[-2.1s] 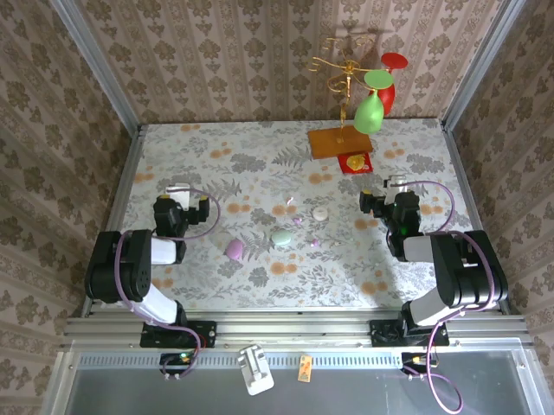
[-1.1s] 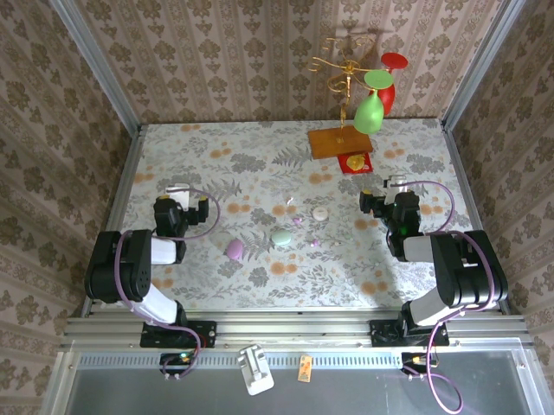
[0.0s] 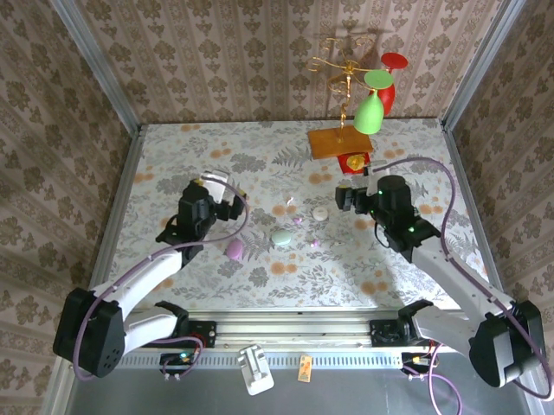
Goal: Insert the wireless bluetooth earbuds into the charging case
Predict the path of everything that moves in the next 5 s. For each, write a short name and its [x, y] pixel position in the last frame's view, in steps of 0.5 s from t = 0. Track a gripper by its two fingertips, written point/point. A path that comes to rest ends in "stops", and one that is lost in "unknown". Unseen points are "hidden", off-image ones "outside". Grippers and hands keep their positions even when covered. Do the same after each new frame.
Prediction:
robot's left gripper: [208, 181]/[239, 191] [217, 192]/[247, 202] [215, 194]/[245, 203] [214, 196]/[245, 205] [214, 197]/[245, 206] [217, 198]/[247, 206] [233, 191]/[259, 196] [265, 207]/[279, 205] [287, 210]/[295, 208] [294, 212]/[299, 210] [297, 203]/[298, 203]
robot's right gripper: [342, 187]/[374, 182] [316, 212]/[342, 205] [313, 216]/[332, 211] [315, 219]/[330, 214] [316, 218]/[329, 213] [315, 215]/[327, 210] [309, 213]/[320, 204] [301, 216]/[309, 205] [297, 220]/[305, 209] [296, 219]/[303, 208] [296, 220]/[309, 201]

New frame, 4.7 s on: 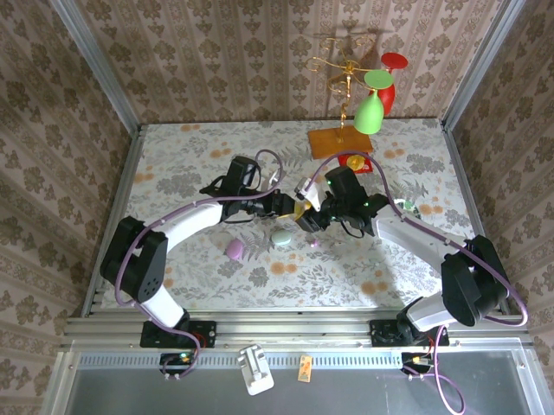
white round charging case: hidden hidden [282, 150] [281, 151] [280, 149] [280, 150] [284, 155] [297, 176] [290, 197] [288, 201] [289, 204]
robot's left gripper: [296, 211]/[299, 210] [288, 190]/[289, 190] [279, 153]/[280, 152] [279, 154]/[280, 154] [278, 152]/[278, 152] [280, 153]/[281, 152] [275, 157]/[280, 153] [251, 170]/[270, 188] [278, 199]/[284, 221] [288, 202]/[290, 216] [292, 206]/[293, 211]
robot's right gripper: [296, 219]/[304, 208] [303, 205]/[318, 191] [302, 160]/[304, 166] [293, 148]/[292, 152] [290, 151]/[288, 156] [286, 149]/[285, 152] [289, 152]/[289, 154] [300, 177]/[302, 174] [295, 197]/[296, 193] [293, 202]/[293, 197] [293, 205]/[293, 200]

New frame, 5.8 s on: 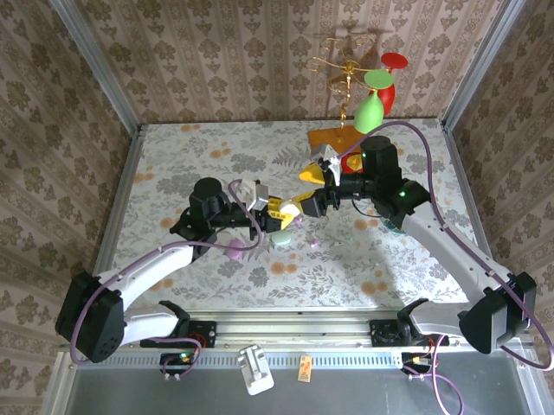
white round charging case: [289, 209] [289, 208] [288, 206] [283, 199] [269, 184] [262, 182] [266, 203] [270, 218] stops
robot's left gripper: [292, 211]/[292, 216] [292, 208]/[292, 213] [291, 208]/[292, 213] [291, 207]/[291, 212] [278, 190]/[280, 195] [263, 179]/[265, 183] [270, 210]/[273, 215] [272, 221]/[274, 226] stops
robot's right gripper: [293, 199]/[300, 177] [293, 205]/[299, 180] [294, 194]/[304, 172] [294, 185]/[308, 165] [311, 171]/[334, 156] [312, 184]/[339, 186] [330, 219]/[355, 214] [338, 242]/[352, 230] [335, 245]/[343, 235] [337, 245]/[342, 240] [335, 243]/[339, 238]

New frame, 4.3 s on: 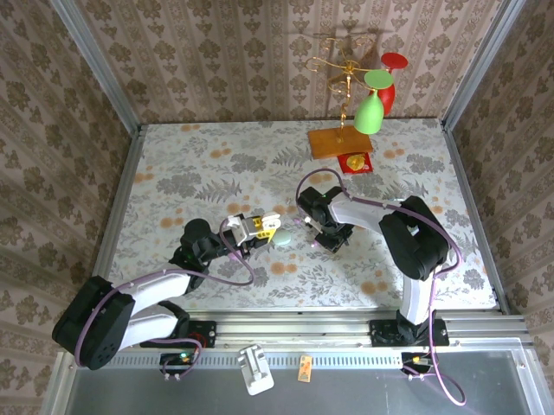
robot's right gripper: [336, 246]/[342, 239] [337, 245]/[341, 240] [326, 232]/[330, 228] [302, 220]/[306, 216] [282, 216]/[285, 212] [275, 217]/[278, 213] [274, 216]/[277, 212] [272, 214]/[277, 209] [276, 211]/[291, 197] [273, 216]/[292, 201] [276, 215]/[295, 200]

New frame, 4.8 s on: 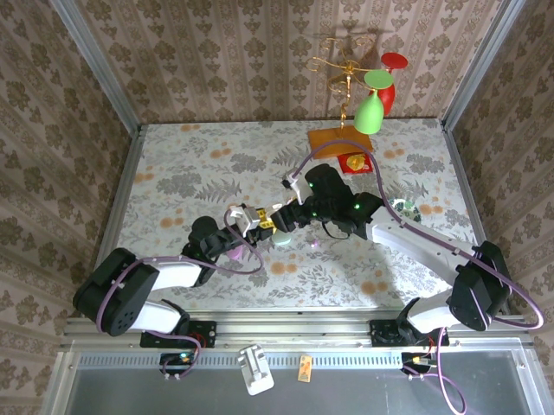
robot's right gripper: [275, 215]/[294, 200] [281, 214]/[300, 200] [286, 214]/[306, 198] [276, 219]/[296, 202] [280, 217]/[300, 202] [284, 212]/[304, 199] [286, 214]/[306, 196] [273, 218]/[291, 199] [275, 212]/[293, 197] stops

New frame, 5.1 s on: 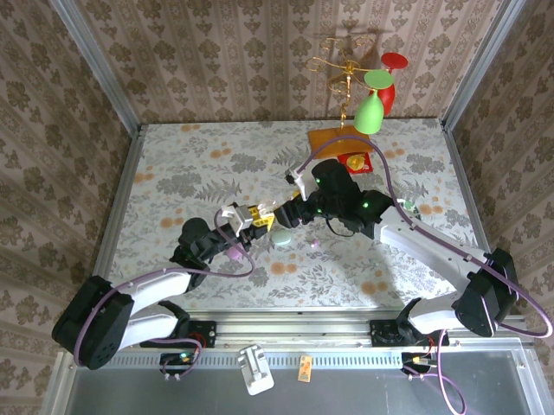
white round charging case: [267, 208] [258, 209] [254, 211] [255, 214] stops
white earbud: [269, 211] [261, 211] [257, 213] [257, 215] stops
white earbud: hidden [290, 201] [290, 201] hidden hidden hidden [321, 227] stops
robot's left gripper: [270, 211]/[272, 216] [261, 211]/[264, 216] [255, 213]/[258, 217] [256, 216]/[260, 220] stops
robot's right gripper: [277, 210]/[294, 195] [290, 199]/[310, 188] [295, 193]/[316, 194] [290, 198]/[306, 198] [289, 199]/[299, 199] [295, 202]/[300, 202] [315, 223]/[321, 222] [319, 221]/[333, 220] [317, 218]/[332, 219] [315, 220]/[326, 221] [317, 223]/[327, 224]

